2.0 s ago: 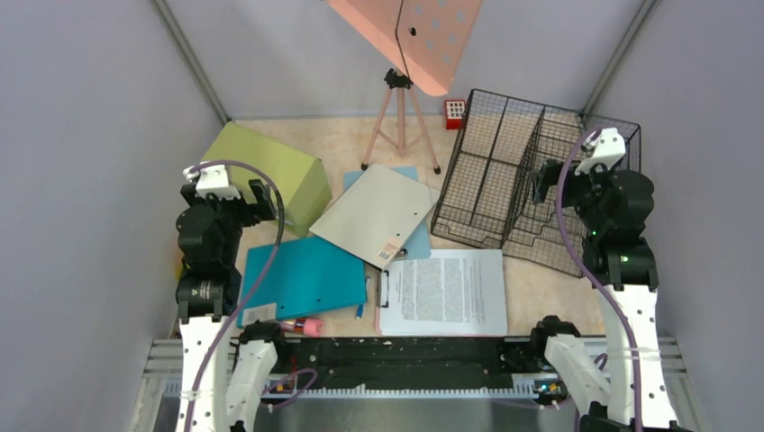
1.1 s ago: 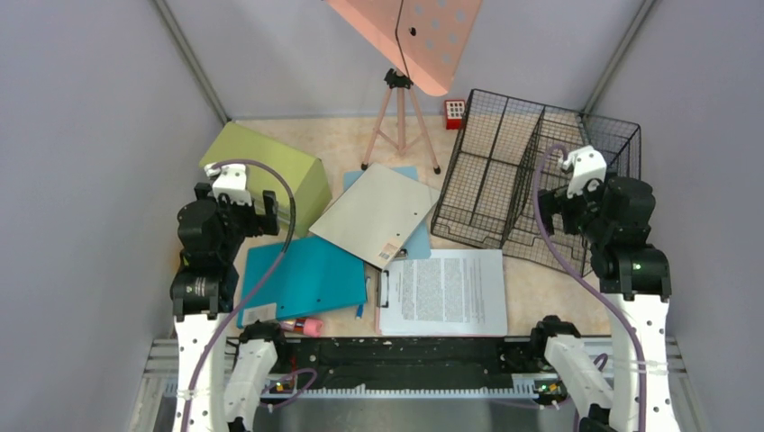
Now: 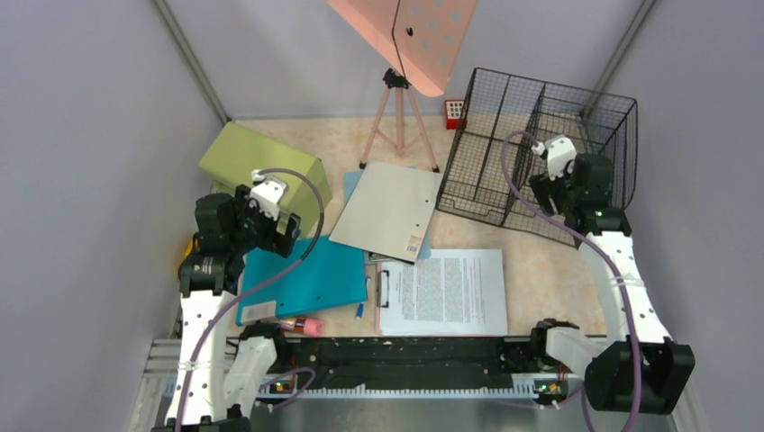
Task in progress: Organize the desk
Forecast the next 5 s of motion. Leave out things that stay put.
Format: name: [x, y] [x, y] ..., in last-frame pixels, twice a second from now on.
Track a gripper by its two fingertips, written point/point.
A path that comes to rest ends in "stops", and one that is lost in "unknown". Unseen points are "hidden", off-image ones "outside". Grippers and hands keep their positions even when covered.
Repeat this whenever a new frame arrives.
teal folder: [303, 279] [303, 279] [303, 279] [303, 279] [303, 279] [303, 279] [303, 279] [303, 279] [301, 277] [291, 263] [289, 245]
robot's left gripper: [267, 212]/[299, 230] [273, 248]/[297, 276] [279, 267]/[294, 302] [288, 256]/[306, 287] [286, 258]/[307, 287] [281, 259]/[306, 284] [271, 251]/[300, 269] [267, 246]/[297, 265] [267, 245]/[296, 265] [245, 205]/[279, 228] [198, 175]/[240, 201]
robot's right gripper: [548, 197]/[581, 183] [521, 203]/[555, 184] [465, 211]/[487, 187] [422, 247]/[435, 217] [406, 269]/[414, 240] [384, 292]/[383, 259] [366, 326]/[357, 293] [353, 304]/[347, 284] [349, 292]/[345, 281] [337, 266]/[336, 259] [338, 242]/[339, 235]

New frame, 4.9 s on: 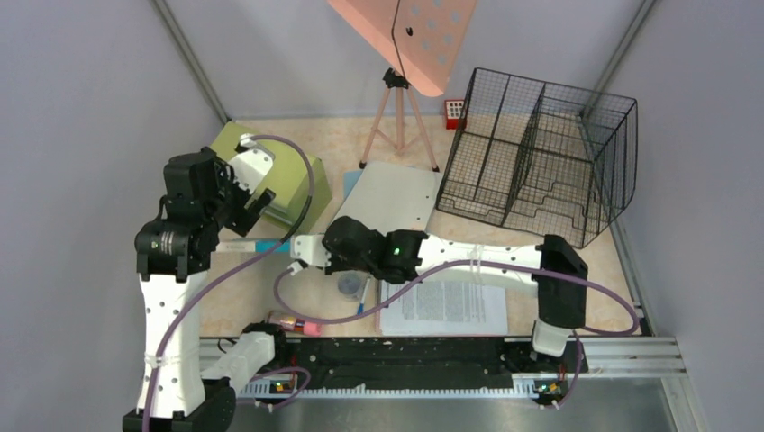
teal folder: [286, 248] [304, 221] [317, 208] [342, 203] [379, 200] [405, 201] [403, 204] [407, 202] [399, 186] [407, 172] [430, 165]
robot's left gripper: [207, 183]/[246, 208] [193, 158]/[238, 184] [224, 152]/[264, 182] [266, 157]/[297, 193] [333, 155]/[344, 201] [350, 161]/[358, 204] [386, 166]/[387, 204] [395, 188]/[395, 196] [390, 188]/[391, 195] [393, 159]/[396, 166] [425, 155]/[430, 161]
robot's right gripper: [339, 247]/[339, 240] [341, 220]/[342, 213] [354, 201]/[356, 194] [383, 183]/[386, 176] [391, 187]/[393, 179] [405, 180]/[408, 173] [409, 182]/[411, 175] [416, 181]/[418, 174] [430, 170]/[439, 151] [498, 129]/[518, 117] [517, 133]/[537, 123]

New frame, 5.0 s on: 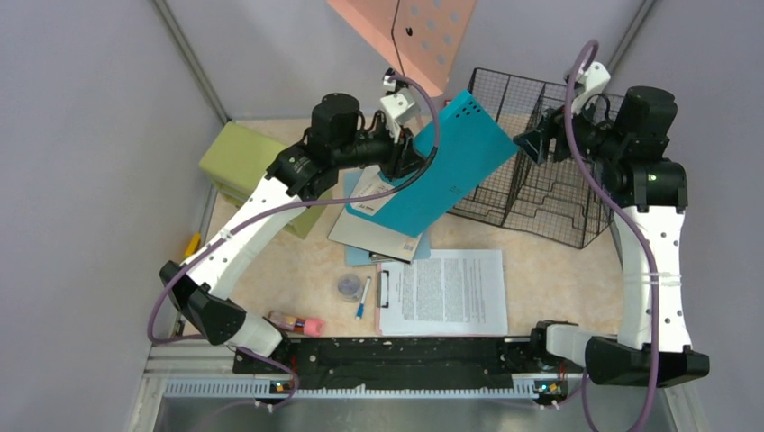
teal folder: [432, 165] [413, 193] [414, 195] [416, 196] [419, 198] [427, 199] [436, 188] [446, 153] [463, 129] [479, 115] [484, 105]
robot's left gripper: [425, 155]/[429, 161] [415, 182]/[416, 190] [410, 193]/[411, 201] [411, 193]/[411, 201] [414, 183]/[414, 191] [409, 189]/[409, 199] [410, 195]/[410, 201] [411, 163]/[414, 168] [451, 142]/[456, 146] [460, 131]/[466, 135] [468, 124]/[475, 126]
robot's right gripper: [515, 136]/[536, 124] [479, 185]/[494, 150] [469, 205]/[479, 170] [459, 205]/[459, 204] [465, 196]/[465, 196] [463, 197]/[463, 196] [463, 193]/[463, 191] [502, 146]/[521, 132] [560, 117]/[584, 114] [563, 122]/[586, 122] [559, 124]/[581, 124]

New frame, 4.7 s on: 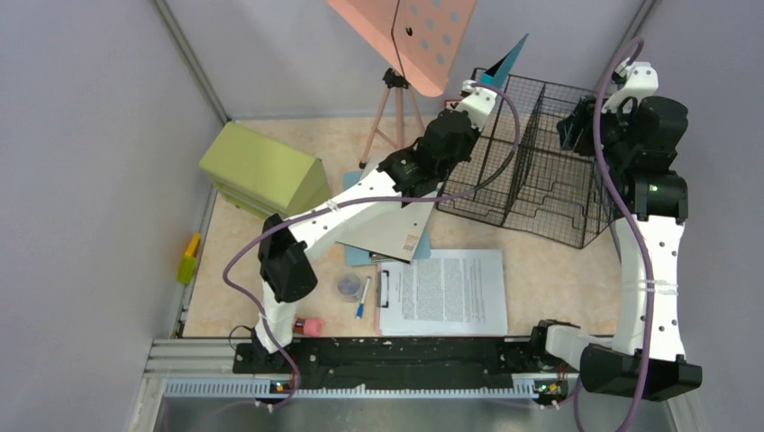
robot's right gripper: [561, 122]/[584, 123] [554, 130]/[576, 130] [548, 136]/[569, 136] [542, 145]/[562, 145] [537, 153]/[556, 152] [533, 159]/[551, 158] [531, 162]/[549, 161] [528, 165]/[546, 163] stops

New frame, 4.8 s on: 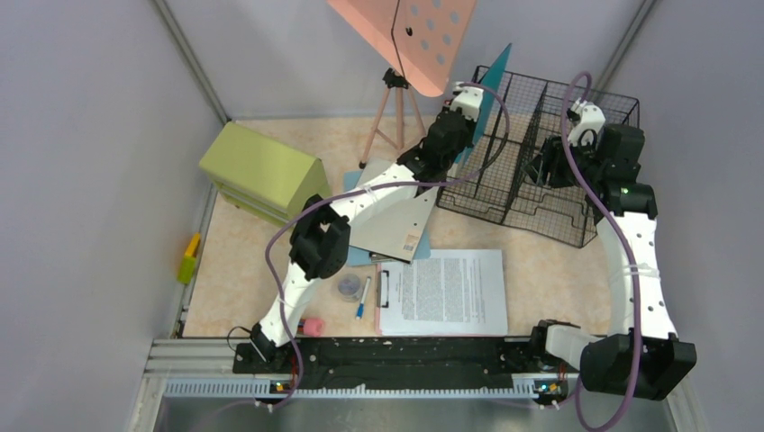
robot's left gripper: [464, 116]/[471, 119] [467, 122]/[474, 124] [457, 128]/[471, 134] [446, 124]/[470, 132] [433, 115]/[466, 129] [407, 172]/[431, 201] [350, 205]/[373, 230] [328, 214]/[356, 227] [326, 223]/[355, 230] [330, 229]/[358, 236] [340, 236]/[364, 243]
robot's right gripper: [526, 166]/[543, 165] [525, 168]/[543, 166] [525, 169]/[542, 167] [524, 171]/[541, 169] [522, 165]/[546, 161] [508, 188]/[530, 172] [443, 249]/[454, 227] [414, 245]/[430, 233] [404, 252]/[423, 244] [396, 248]/[413, 244] [394, 249]/[410, 249]

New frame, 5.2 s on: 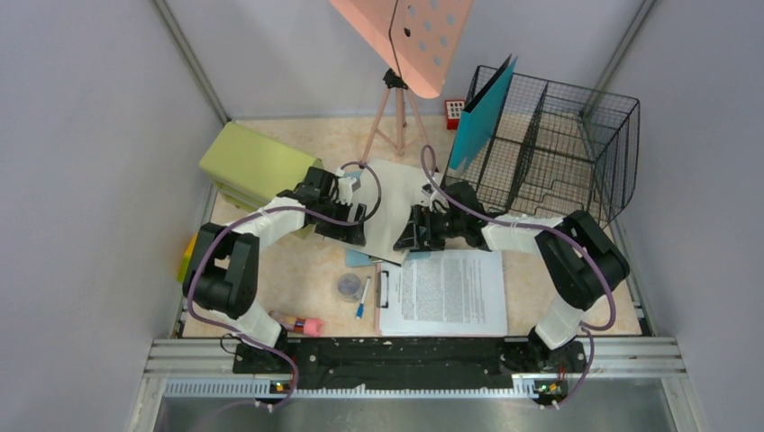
grey binder: [383, 211] [383, 210] [384, 208] [383, 205] [386, 196] [388, 188] [399, 183] [423, 184] [459, 168] [521, 117] [557, 69]
robot's left gripper: [342, 237]/[365, 244] [344, 239]/[366, 245] [344, 239]/[365, 246] [344, 238]/[365, 245] [343, 239]/[364, 248] [339, 207]/[363, 221] [335, 192]/[360, 207] [335, 186]/[361, 203] [338, 160]/[366, 174] [340, 156]/[368, 169] [350, 147]/[377, 157]
robot's right gripper: [394, 246]/[410, 248] [398, 237]/[410, 243] [398, 232]/[406, 238] [393, 228]/[398, 231] [396, 225]/[398, 227] [403, 213]/[406, 215] [420, 227]/[422, 226] [457, 238]/[461, 234] [494, 208]/[499, 203] [558, 176]/[567, 172] [552, 132]/[561, 131]

